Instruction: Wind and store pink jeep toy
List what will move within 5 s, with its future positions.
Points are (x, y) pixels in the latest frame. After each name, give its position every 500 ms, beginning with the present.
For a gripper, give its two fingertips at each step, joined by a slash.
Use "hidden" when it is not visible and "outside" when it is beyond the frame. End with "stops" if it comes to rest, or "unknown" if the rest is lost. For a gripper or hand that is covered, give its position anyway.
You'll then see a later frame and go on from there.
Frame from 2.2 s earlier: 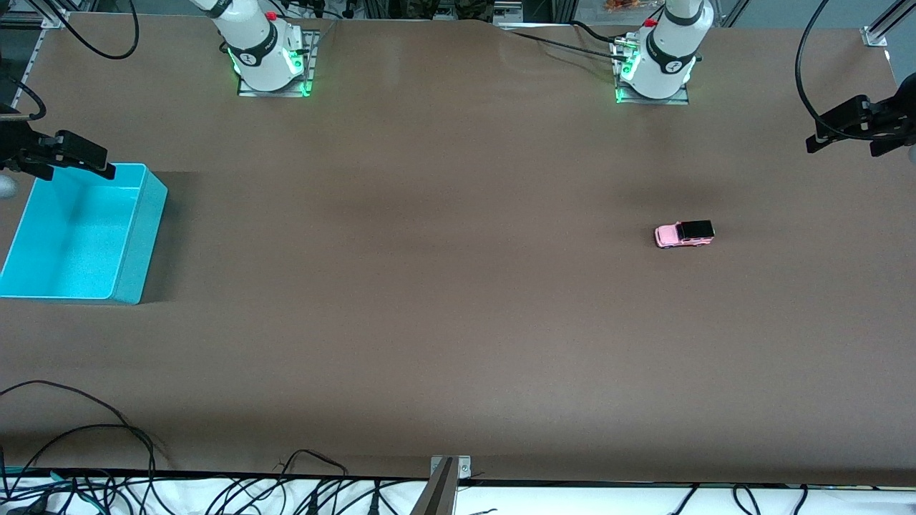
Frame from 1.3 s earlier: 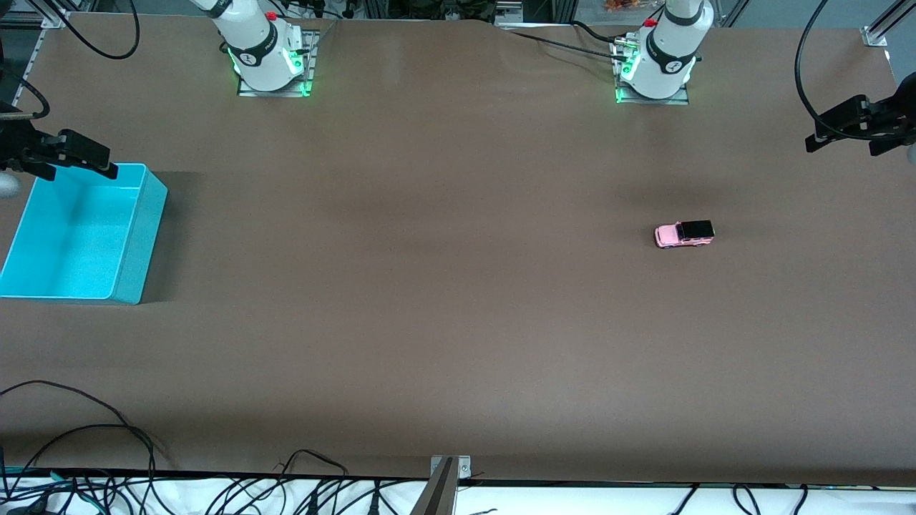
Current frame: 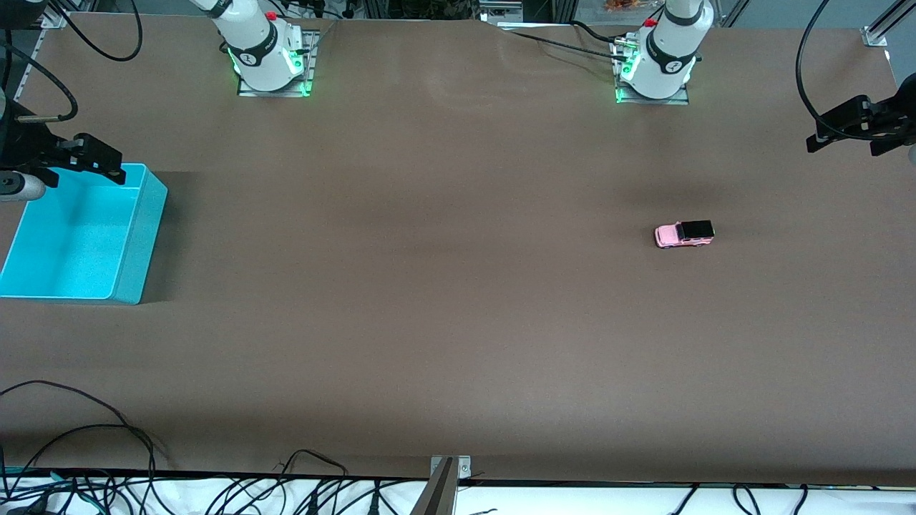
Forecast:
robot's left gripper: (811, 145)/(869, 149) (812, 145)/(870, 149) (813, 145)/(871, 149) (819, 150)/(877, 152) (804, 188)/(855, 187) (775, 193)/(822, 192) (755, 212)/(799, 210) (736, 222)/(777, 221) (714, 227)/(752, 225) (692, 221)/(730, 228) (687, 212)/(718, 236)
robot's right gripper: (58, 181)/(119, 179) (38, 179)/(99, 180) stops

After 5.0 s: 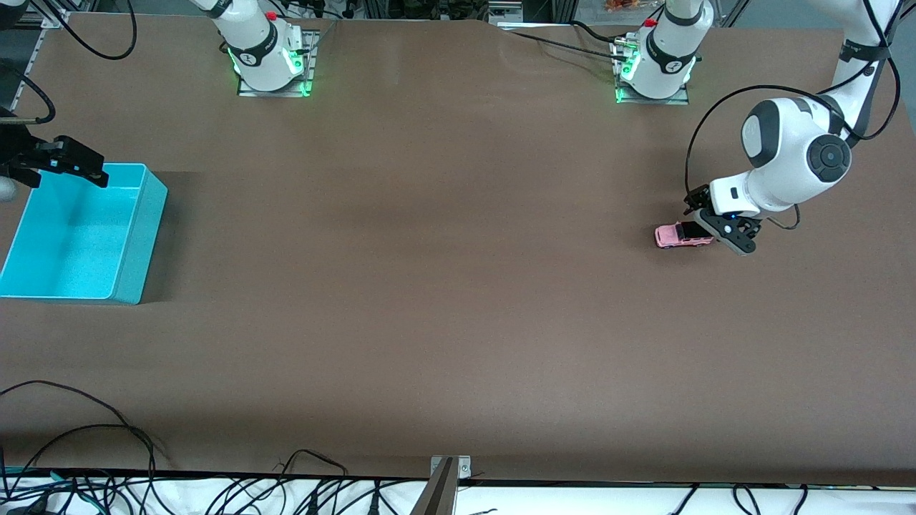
pink toy jeep: (684, 235) (684, 235) (684, 235) (679, 236) (670, 238) (661, 240) (656, 240) (651, 239) (651, 239) (665, 238) (694, 237)
robot's left gripper: (687, 212)/(718, 236) (688, 213)/(706, 245) (686, 217)/(700, 249) (686, 225)/(693, 246) (683, 231)/(688, 249) (665, 232)/(670, 250) (651, 229)/(656, 247) (651, 230)/(656, 248) (651, 230)/(656, 248) (665, 230)/(670, 248) (696, 229)/(700, 247)

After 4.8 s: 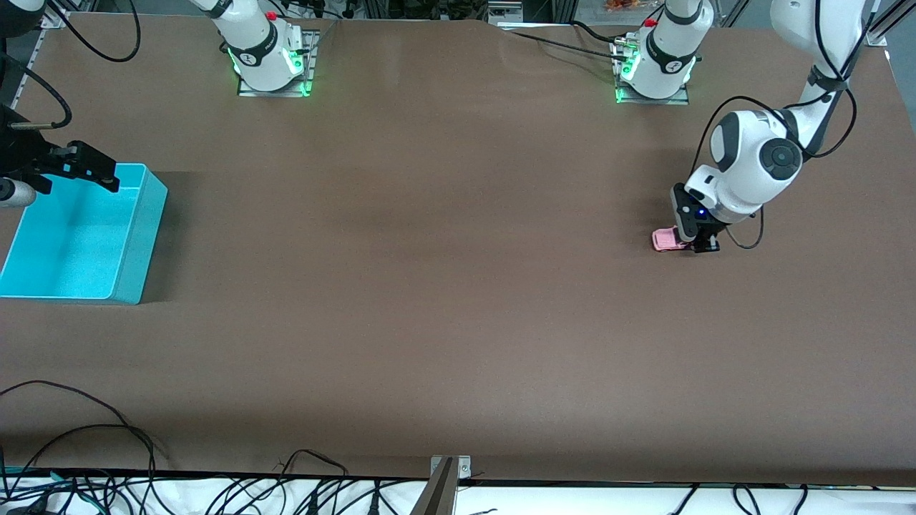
pink toy jeep: (681, 237) (713, 236) (733, 235) (737, 235) (728, 235) (677, 236) (594, 237) (481, 237) (351, 236) (224, 232) (186, 231)
robot's left gripper: (683, 229)/(688, 247) (718, 228)/(722, 246) (741, 227)/(746, 245) (742, 227)/(746, 245) (738, 219)/(746, 252) (739, 220)/(746, 253) (739, 222)/(747, 255) (751, 229)/(761, 263) (771, 228)/(786, 262) (778, 227)/(794, 261) (789, 219)/(808, 254)

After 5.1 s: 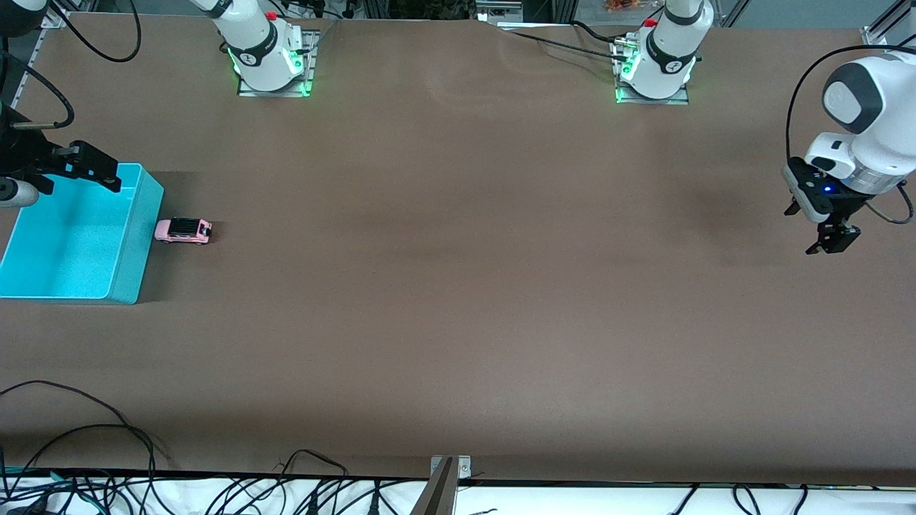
robot's left gripper: (790, 217)/(810, 252) (816, 208)/(845, 247) (821, 189)/(861, 227) (821, 162)/(876, 192) (847, 120)/(915, 142) (825, 119)/(895, 127) (817, 121)/(881, 126) (810, 123)/(870, 130) (816, 124)/(875, 131) (809, 122)/(868, 129) (800, 140)/(861, 145)

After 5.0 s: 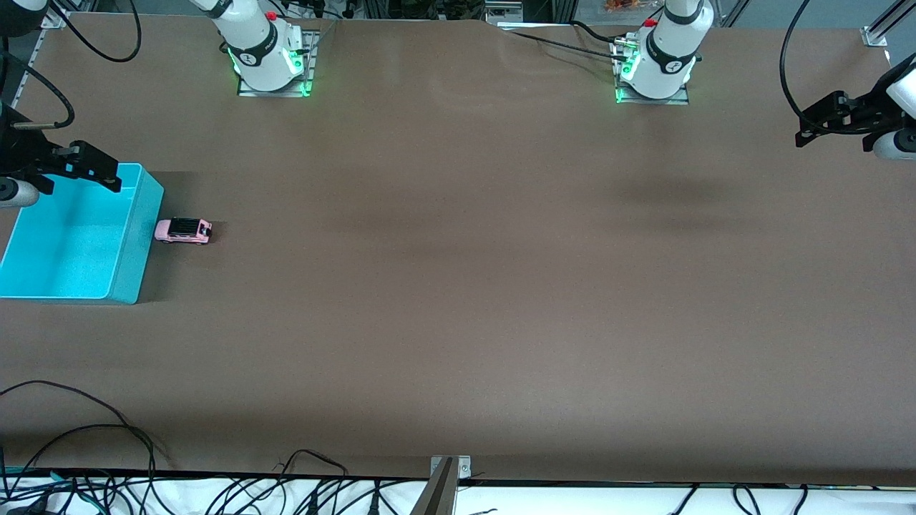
robot's right gripper: (54, 188)/(115, 186) (61, 191)/(122, 189) (99, 203)/(153, 214) (128, 209)/(171, 236) (121, 190)/(154, 223) (155, 200)/(173, 235) (170, 208)/(172, 244) (180, 214)/(179, 249) (180, 217)/(179, 246) (183, 220)/(183, 239) (164, 220)/(165, 241)

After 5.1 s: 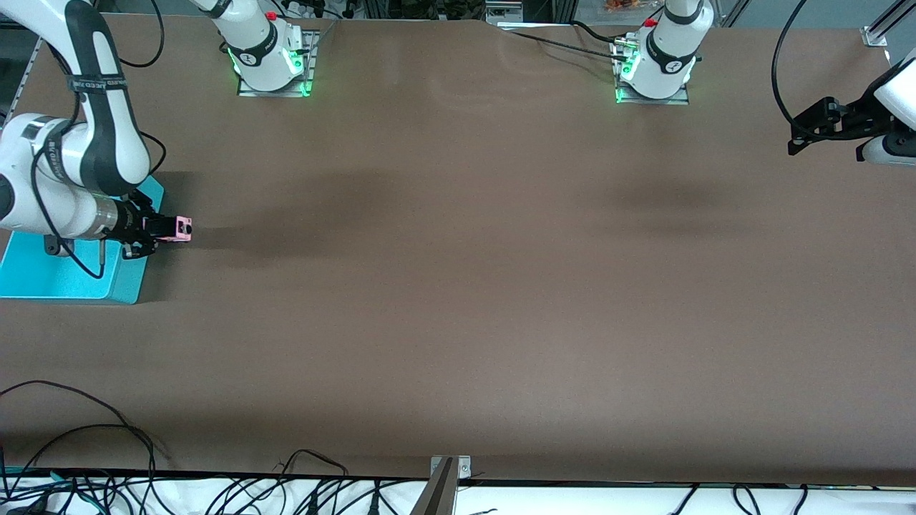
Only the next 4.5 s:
pink toy jeep: (162, 229) (126, 215) (102, 207) (86, 205) stops
robot's right gripper: (159, 218)/(160, 240) (121, 204)/(126, 226) (70, 187)/(79, 207) (82, 195)/(88, 213) (81, 192)/(89, 221) (57, 180)/(72, 216) (44, 180)/(68, 216) (37, 192)/(74, 223) (70, 238)/(113, 257) (62, 204)/(116, 206)

